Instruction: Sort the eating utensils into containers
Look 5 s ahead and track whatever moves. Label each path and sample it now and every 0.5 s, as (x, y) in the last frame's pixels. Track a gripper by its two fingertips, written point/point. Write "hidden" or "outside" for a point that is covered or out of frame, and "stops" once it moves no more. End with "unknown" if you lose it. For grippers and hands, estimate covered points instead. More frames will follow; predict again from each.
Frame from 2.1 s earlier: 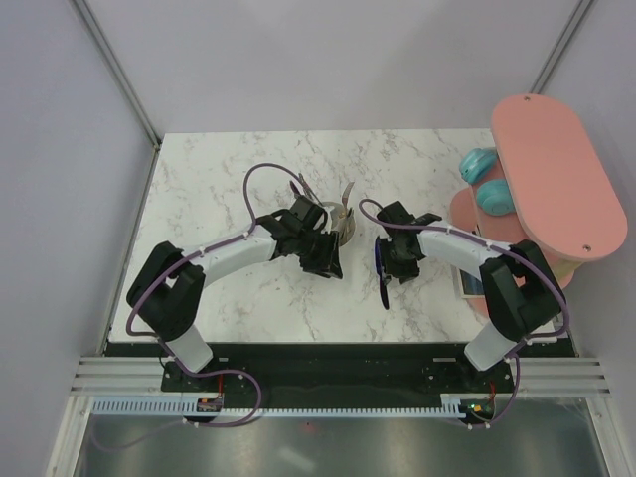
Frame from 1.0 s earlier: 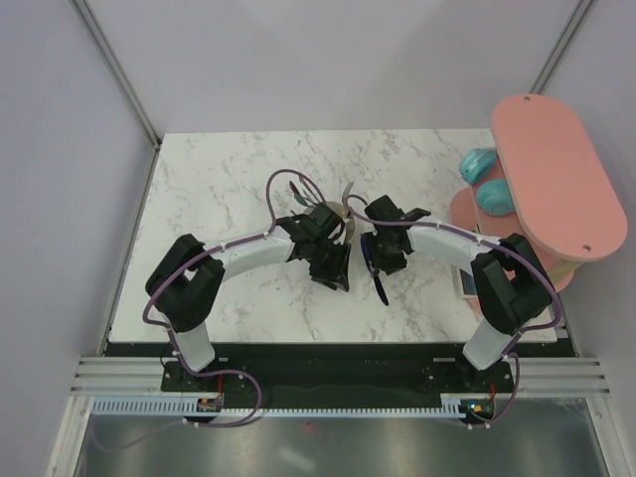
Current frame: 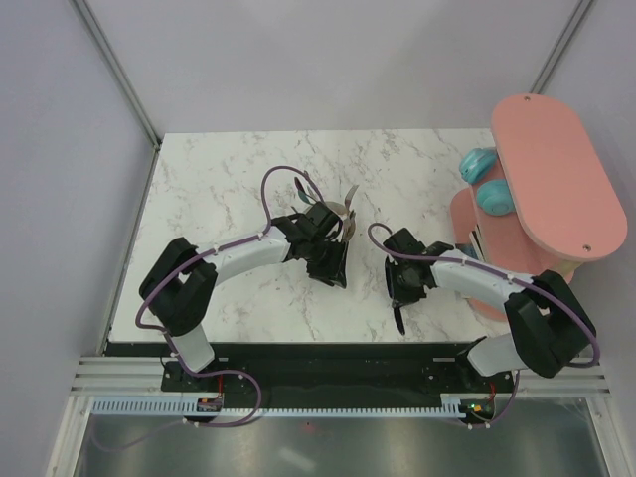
dark blue knife: (394, 296) (397, 297) (396, 297) (394, 297) (393, 292) (394, 286) (395, 285) (394, 285) (390, 283) (387, 282) (384, 282)
robot's left gripper: (335, 284)/(345, 286) (335, 285)/(345, 286) (335, 285)/(345, 286) (335, 285)/(345, 286) (339, 288)/(348, 290) (355, 297)/(364, 299) (355, 284)/(364, 287) (351, 281)/(361, 284) (349, 275)/(358, 279) (347, 259)/(357, 264) (328, 262)/(339, 266)
robot's right gripper: (396, 304)/(396, 304) (396, 302)/(404, 302) (393, 302)/(401, 301) (396, 302)/(396, 302) (394, 295)/(394, 295) (393, 287)/(393, 287) (392, 286)/(398, 285) (389, 288)/(396, 288) (389, 285)/(389, 285) stops

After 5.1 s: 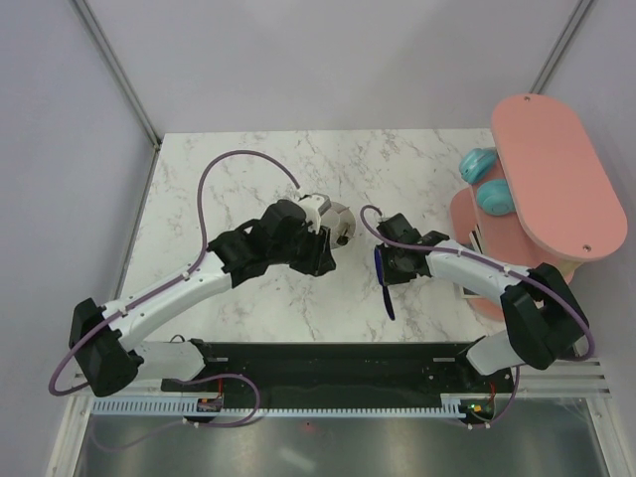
robot's left gripper: (324, 261)/(335, 265) (317, 290)/(327, 295) (331, 286)/(342, 292) (336, 264)/(348, 270) (336, 264)/(348, 270) (335, 264)/(346, 270) (330, 265)/(342, 270) (328, 263)/(340, 268) (325, 263)/(338, 268) (325, 263)/(337, 268) (321, 267)/(334, 273)
robot's right gripper: (386, 283)/(386, 283) (383, 285)/(393, 284) (389, 288)/(406, 288) (381, 285)/(397, 284) (382, 283)/(393, 281) (384, 284)/(391, 283) (382, 283)/(382, 283) (380, 281)/(380, 281) (386, 289)/(386, 289) (388, 284)/(400, 283) (389, 290)/(406, 289)

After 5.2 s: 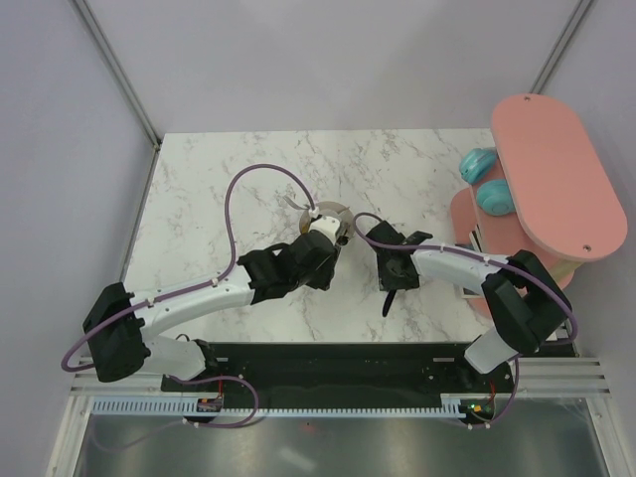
dark blue knife: (396, 281) (393, 283) (390, 286) (390, 291) (392, 296) (391, 296) (385, 295) (377, 295) (371, 295) stops
robot's left gripper: (320, 268)/(333, 273) (319, 267)/(331, 272) (327, 277)/(339, 282) (329, 279)/(341, 284) (329, 279)/(341, 285) (329, 279)/(341, 285) (329, 279)/(341, 284) (328, 278)/(341, 284) (318, 284)/(330, 287) stops
robot's right gripper: (388, 289)/(405, 288) (390, 288)/(393, 288) (391, 288)/(391, 288) (392, 302)/(392, 302) (395, 303)/(396, 303) (390, 305)/(396, 304) (387, 302)/(387, 302) (375, 302)/(375, 302) (374, 302)/(375, 302) (373, 301)/(379, 300) (369, 299)/(377, 299)

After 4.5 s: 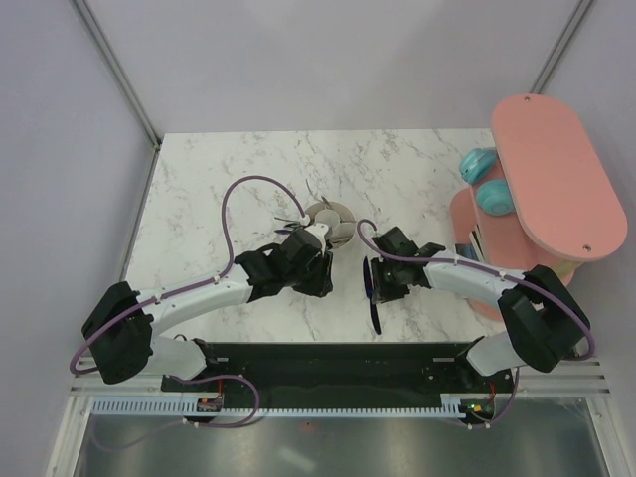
robot's left gripper: (319, 283)/(332, 287) (319, 283)/(332, 287) (319, 284)/(331, 287) (319, 284)/(331, 288) (319, 284)/(331, 288) (319, 286)/(331, 290) (319, 285)/(331, 289) (319, 285)/(331, 289) (319, 285)/(331, 289) (316, 281)/(328, 284) (302, 286)/(314, 287)
robot's right gripper: (373, 301)/(379, 301) (368, 299)/(377, 298) (368, 294)/(368, 294) (370, 294)/(377, 293) (372, 296)/(380, 294) (369, 293)/(380, 291) (368, 300)/(379, 298) (374, 302)/(376, 302) (364, 304)/(364, 304) (360, 305)/(360, 305) (367, 311)/(367, 311)

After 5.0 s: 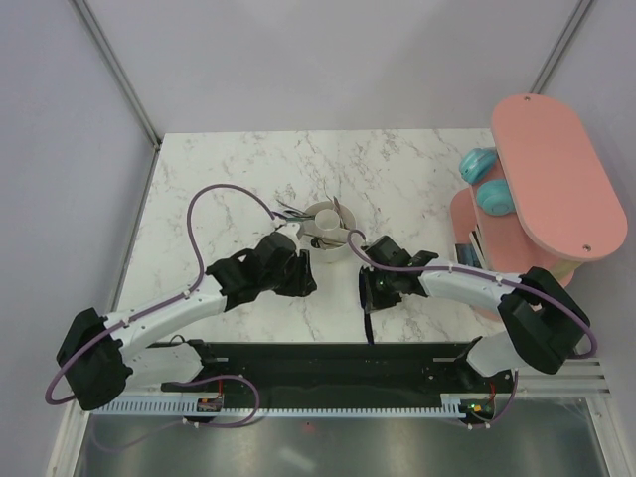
robot's left gripper: (303, 284)/(315, 286) (314, 316)/(326, 318) (357, 310)/(370, 313) (363, 313)/(375, 317) (363, 315)/(375, 319) (366, 316)/(376, 319) (367, 318)/(371, 319) (369, 321)/(369, 321) (369, 318)/(369, 318) (369, 317)/(369, 317) (365, 305)/(365, 305)
robot's right gripper: (366, 311)/(366, 311) (372, 313)/(373, 313) (387, 271)/(395, 271) (415, 264)/(423, 264) (422, 266)/(430, 267) (428, 270)/(436, 270) (432, 271)/(440, 272) (431, 272)/(439, 273) (427, 269)/(436, 270) (425, 269)/(433, 269) (424, 274)/(432, 275)

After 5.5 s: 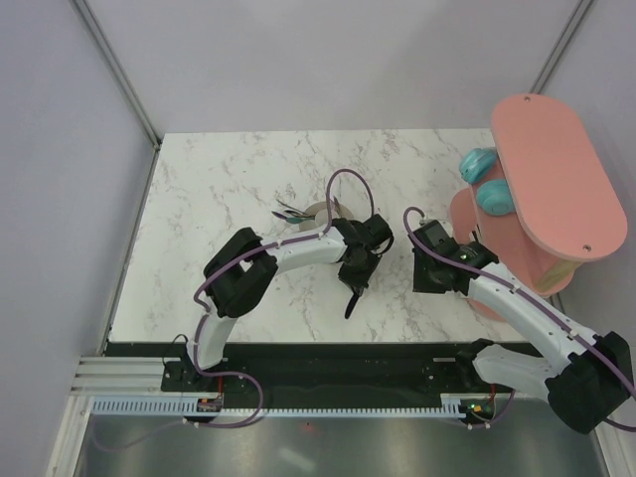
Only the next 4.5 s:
dark blue knife: (362, 282) (366, 281) (369, 277) (361, 257) (349, 229) (341, 202) (337, 183) (331, 180) (331, 180) (318, 186)
robot's left gripper: (359, 292)/(359, 292) (362, 291)/(362, 291) (367, 287)/(367, 287) (361, 270)/(361, 270) (351, 248)/(351, 248) (336, 211)/(336, 211) (337, 197)/(337, 197) (331, 193)/(331, 193) (330, 192)/(330, 192) (318, 198)/(318, 198)
robot's right gripper: (415, 288)/(423, 288) (402, 294)/(410, 295) (395, 292)/(405, 292) (402, 266)/(409, 267) (402, 276)/(406, 277) (399, 280)/(402, 280) (398, 283)/(402, 283) stops

